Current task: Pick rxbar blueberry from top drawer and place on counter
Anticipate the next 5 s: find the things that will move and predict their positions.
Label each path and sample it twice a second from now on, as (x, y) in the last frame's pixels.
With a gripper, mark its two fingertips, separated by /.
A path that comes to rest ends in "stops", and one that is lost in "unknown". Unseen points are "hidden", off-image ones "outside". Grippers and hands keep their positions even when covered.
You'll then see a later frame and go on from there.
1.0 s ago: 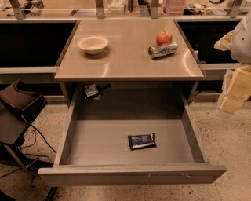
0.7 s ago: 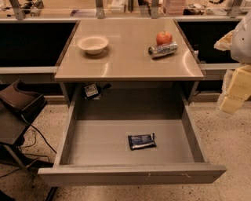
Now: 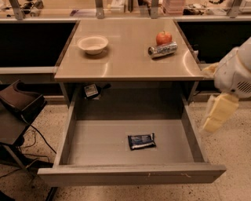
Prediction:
robot gripper with yellow padded fingers: (204, 132)/(202, 71) (184, 142)/(186, 94) (176, 141)/(184, 98) (163, 138)/(175, 97) (150, 132)/(167, 94) (144, 131)/(162, 95) (137, 144)/(153, 107) (135, 150)/(150, 113) (135, 158)/(147, 122) (135, 155)/(147, 123) (134, 146)/(146, 124)

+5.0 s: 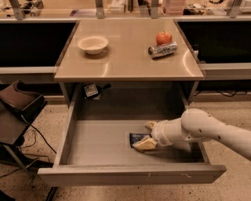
dark blue rxbar snack bar: (143, 141) (146, 138) (148, 136) (160, 121) (180, 101) (191, 85) (188, 74) (176, 62) (164, 49) (165, 47) (165, 47)
robot gripper with yellow padded fingers: (134, 146)/(146, 124) (135, 140)/(143, 126) (137, 137)/(142, 126) (149, 120)/(155, 111) (166, 100)/(171, 93) (178, 82)/(183, 76) (176, 71)/(180, 66) (165, 58)/(168, 53) (154, 44)/(157, 41) (154, 42)/(157, 39) (155, 42)/(158, 38)

